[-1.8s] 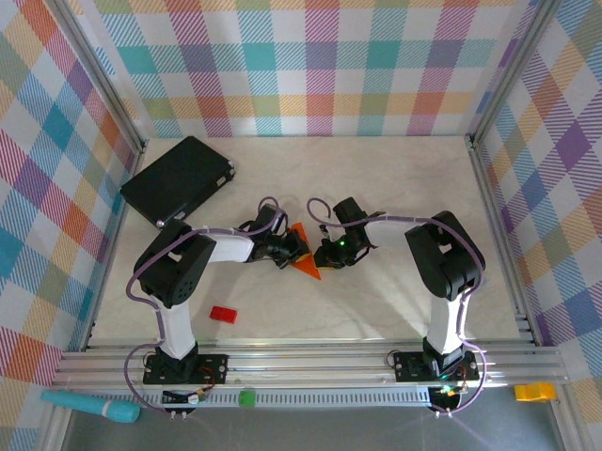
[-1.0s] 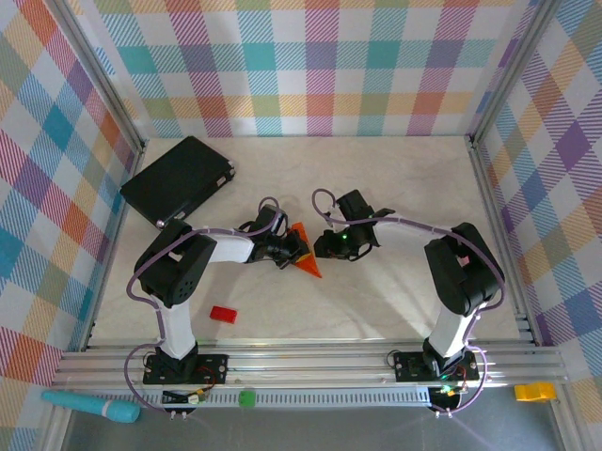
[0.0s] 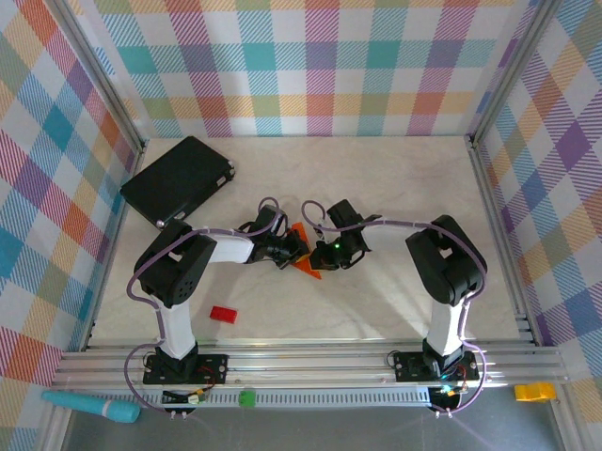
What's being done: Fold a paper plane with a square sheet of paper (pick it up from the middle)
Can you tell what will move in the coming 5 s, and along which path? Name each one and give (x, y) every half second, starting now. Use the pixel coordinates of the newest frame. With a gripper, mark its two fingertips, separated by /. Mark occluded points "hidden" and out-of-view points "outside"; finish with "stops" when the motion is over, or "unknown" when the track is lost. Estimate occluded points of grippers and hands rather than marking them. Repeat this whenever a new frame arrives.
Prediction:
robot's left gripper: (309, 254)/(309, 254) (309, 255)/(309, 255) (308, 256)/(308, 256) (308, 256)/(308, 256) (308, 255)/(308, 255) (300, 244)/(301, 244) (299, 245)/(300, 245) (295, 244)/(296, 244) (294, 244)/(294, 244) (286, 235)/(287, 234) (274, 225)/(275, 224)
robot's right gripper: (310, 269)/(311, 269) (312, 270)/(313, 270) (322, 282)/(322, 282) (319, 271)/(319, 271) (313, 269)/(313, 269) stops

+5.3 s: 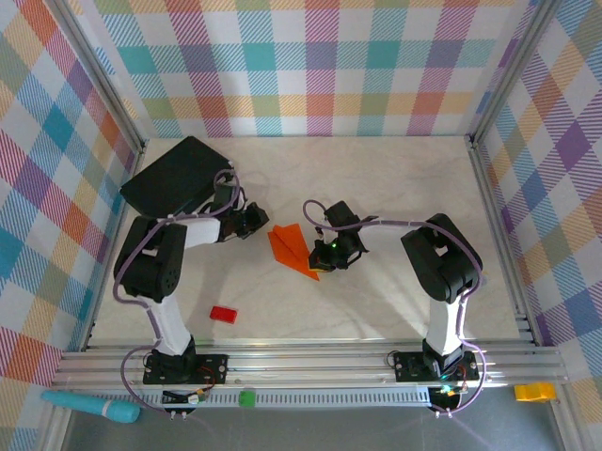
orange folded paper: (292, 249) (292, 249) (292, 249) (291, 249) (290, 249) (293, 250) (295, 253) (295, 253) (295, 251) (295, 248) (291, 226)
robot's left gripper: (266, 220)/(267, 219) (295, 245)/(296, 245) (304, 258)/(304, 258) (294, 249)/(294, 249) (274, 230)/(274, 230) (258, 209)/(261, 207) (240, 222)/(255, 214) (229, 234)/(255, 221) (237, 236)/(259, 221) (245, 236)/(265, 221) (273, 228)/(282, 213)
robot's right gripper: (312, 274)/(312, 274) (312, 274)/(312, 274) (312, 274)/(312, 274) (313, 275)/(313, 275) (311, 274)/(311, 274) (314, 271)/(314, 271) (305, 256)/(316, 258) (303, 246)/(316, 248) (301, 245)/(307, 246) (303, 241)/(303, 241) (300, 207)/(300, 207)

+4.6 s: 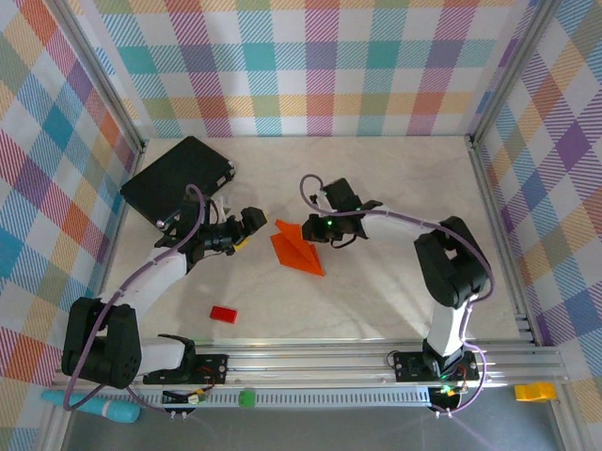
orange folded paper: (295, 247) (290, 220) (289, 214) (290, 213) (290, 213) (284, 204) (271, 210) (272, 220) (286, 227) (299, 238) (303, 241)
robot's left gripper: (248, 236)/(267, 221) (280, 226)/(288, 212) (291, 213)/(293, 208) (294, 213)/(295, 210) (294, 213)/(295, 212) (289, 208)/(290, 208) (280, 214)/(282, 214) (282, 226)/(284, 227) (289, 236)/(292, 239) (292, 239)/(299, 246) (308, 233)/(326, 241)
robot's right gripper: (303, 236)/(303, 236) (298, 205)/(298, 205) (296, 204)/(296, 204) (298, 200)/(299, 201) (299, 201)/(304, 206) (324, 202)/(335, 211) (352, 208)/(367, 217) (372, 213)/(389, 224) (382, 218)/(397, 230) stops

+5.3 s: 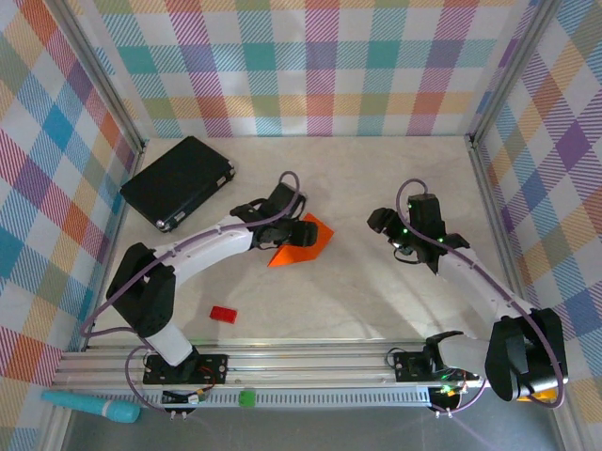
orange folded paper: (303, 241) (303, 241) (303, 241) (306, 241) (309, 241) (309, 241) (309, 241) (309, 239) (315, 236) stops
robot's left gripper: (293, 232)/(312, 235) (291, 245)/(307, 243) (286, 245)/(300, 242) (292, 247)/(303, 243) (293, 248)/(304, 243) (293, 248)/(303, 243) (293, 248)/(303, 243) (288, 246)/(299, 243) (295, 239)/(312, 244) (301, 247)/(315, 260) (306, 247)/(317, 261)
robot's right gripper: (373, 220)/(390, 234) (366, 225)/(383, 239) (362, 226)/(378, 240) (341, 238)/(354, 251) (319, 253)/(327, 262) (316, 250)/(321, 257) (316, 249)/(319, 253) (317, 249)/(317, 249) (327, 243)/(327, 243) stops

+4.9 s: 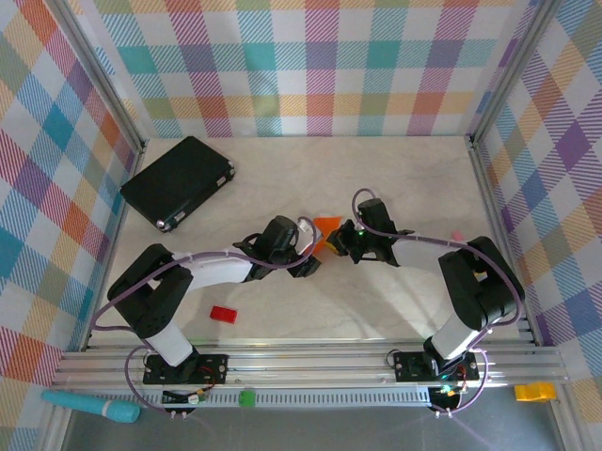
orange folded paper: (320, 236) (319, 237) (322, 238) (324, 238) (327, 240) (329, 242) stops
robot's left gripper: (305, 246)/(317, 261) (307, 251)/(315, 261) (307, 252)/(312, 258) (309, 252)/(312, 255) (316, 263)/(316, 263) (319, 260)/(319, 260) (321, 257)/(321, 257) (323, 256)/(323, 256) (323, 255)/(323, 255) (322, 255)/(324, 255) (315, 256)/(322, 255)
robot's right gripper: (325, 243)/(325, 243) (325, 242)/(325, 242) (326, 242)/(327, 243) (342, 230)/(351, 245) (352, 235)/(366, 253) (351, 240)/(367, 255) (342, 243)/(358, 255) (333, 238)/(348, 247) stops

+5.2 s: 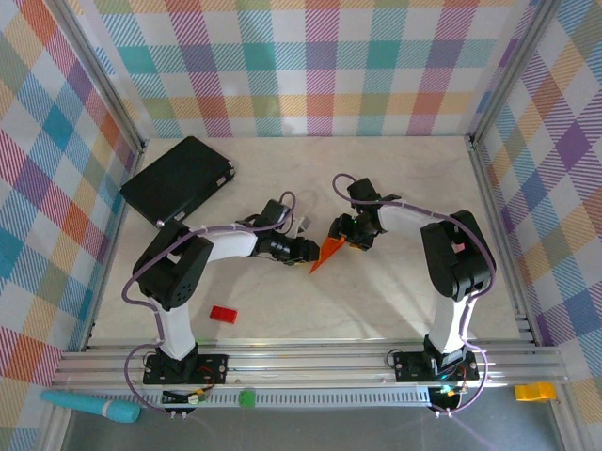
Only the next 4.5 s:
robot's right gripper: (333, 238)/(350, 245) (333, 238)/(350, 245) (333, 239)/(349, 245) (333, 239)/(349, 245) (334, 232)/(352, 238) (321, 241)/(327, 243) (322, 244)/(326, 246) stops

